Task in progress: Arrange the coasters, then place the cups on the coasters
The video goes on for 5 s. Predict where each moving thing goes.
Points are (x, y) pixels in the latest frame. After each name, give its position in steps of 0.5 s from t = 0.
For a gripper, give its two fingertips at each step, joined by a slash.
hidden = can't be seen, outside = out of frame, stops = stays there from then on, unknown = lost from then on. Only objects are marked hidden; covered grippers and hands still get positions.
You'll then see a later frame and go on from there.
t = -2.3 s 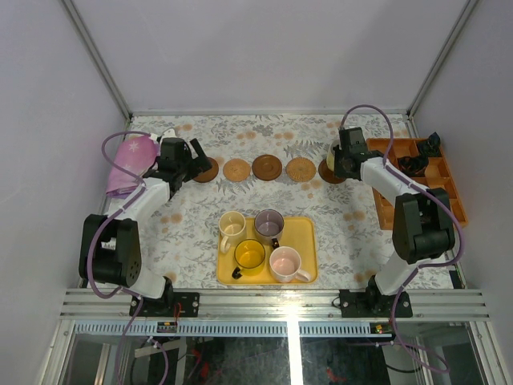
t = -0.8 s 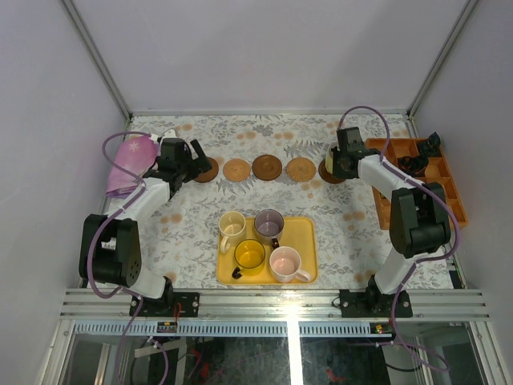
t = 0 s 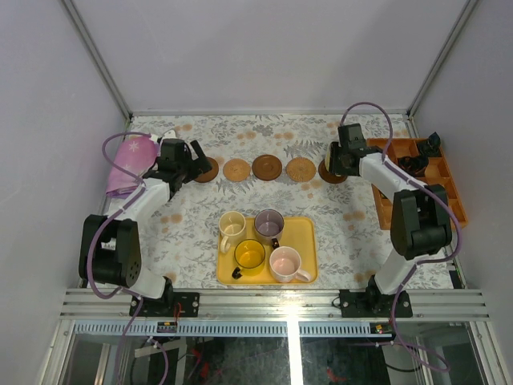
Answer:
robot's right gripper: (333, 171)/(344, 172) (336, 170)/(356, 172) (318, 199)/(336, 197) (311, 235)/(325, 232) (284, 235)/(304, 227) (269, 236)/(287, 226) (272, 243)/(288, 234) (280, 241)/(293, 234) (280, 242)/(288, 237) (279, 240)/(282, 238) (280, 233)/(283, 232)

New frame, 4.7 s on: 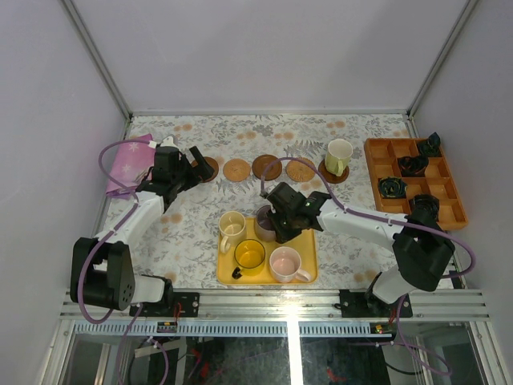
purple mug with black handle: (269, 224) (270, 218) (283, 187) (299, 162) stops
robot's right gripper: (279, 239)/(282, 237) (282, 226)/(285, 224) (288, 205)/(291, 203) (302, 176)/(305, 175) (303, 173)/(306, 173) (305, 172)/(309, 171) (305, 173)/(308, 172) (303, 175)/(306, 174) (301, 173)/(308, 172) (302, 170)/(310, 169) (304, 171)/(314, 171)

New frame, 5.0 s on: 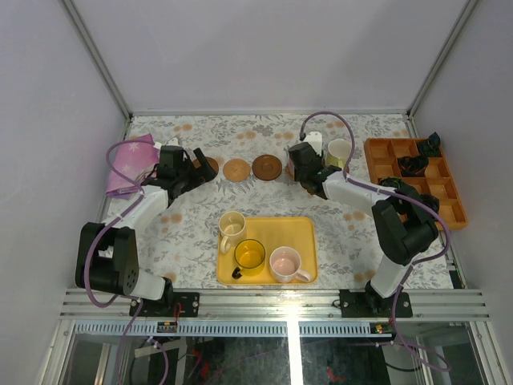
pink mug: (286, 265) (286, 265) (286, 265) (286, 265) (286, 265) (286, 265) (286, 265) (284, 255) (284, 233) (282, 229) (281, 229)
robot's right gripper: (303, 171)/(314, 171) (302, 172)/(313, 172) (299, 176)/(309, 175) (298, 177)/(310, 177) (304, 179)/(327, 175) (296, 234)/(309, 226) (288, 253)/(296, 246) (291, 244)/(291, 244) (295, 222)/(296, 222) (289, 214)/(305, 209) (290, 238)/(313, 229)

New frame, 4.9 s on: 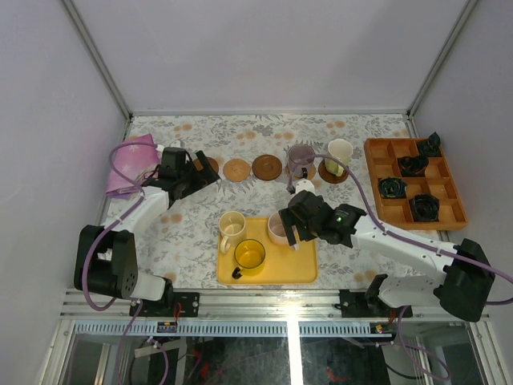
pink mug: (281, 229) (281, 229) (281, 229) (282, 226) (275, 204) (262, 173) (261, 158) (266, 157) stops
robot's right gripper: (289, 234)/(311, 225) (289, 244)/(308, 235) (289, 245)/(303, 238) (292, 243)/(295, 241) (287, 229)/(290, 228) (260, 188)/(263, 187) (267, 178)/(270, 177) stops

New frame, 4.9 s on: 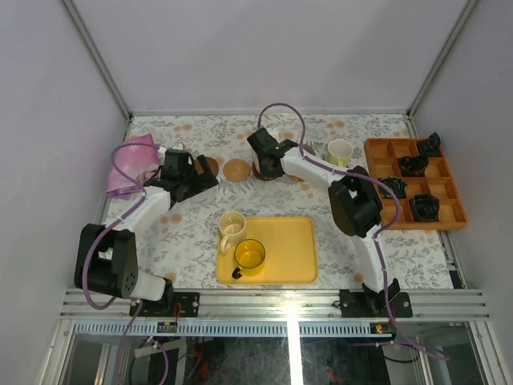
robot's left gripper: (194, 192)/(217, 181) (194, 191)/(217, 180) (194, 191)/(217, 180) (194, 191)/(217, 180) (197, 190)/(220, 180) (204, 207)/(231, 202) (205, 234)/(233, 232) (210, 239)/(228, 238) (221, 240)/(231, 240) (229, 243)/(230, 243) (227, 240)/(229, 241)
robot's right gripper: (269, 176)/(273, 175) (263, 174)/(273, 173) (265, 181)/(275, 180) (262, 178)/(273, 177) (263, 182)/(275, 180) (267, 188)/(285, 185) (276, 180)/(296, 177) (281, 181)/(301, 179) (289, 174)/(310, 173) (288, 177)/(309, 175) (288, 178)/(309, 176)

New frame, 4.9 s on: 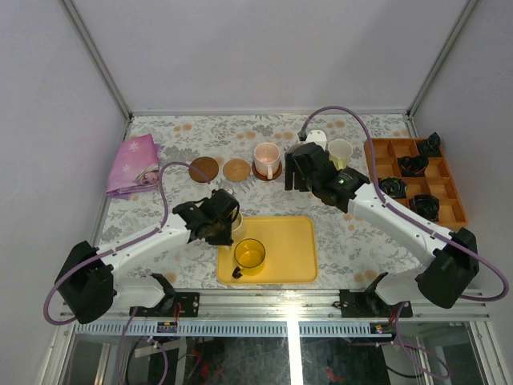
cream mug: (230, 225) (230, 195) (232, 166) stops
robot's left gripper: (228, 242)/(230, 242) (228, 211)/(230, 211) (228, 186)/(230, 186) (231, 174)/(234, 174) stops

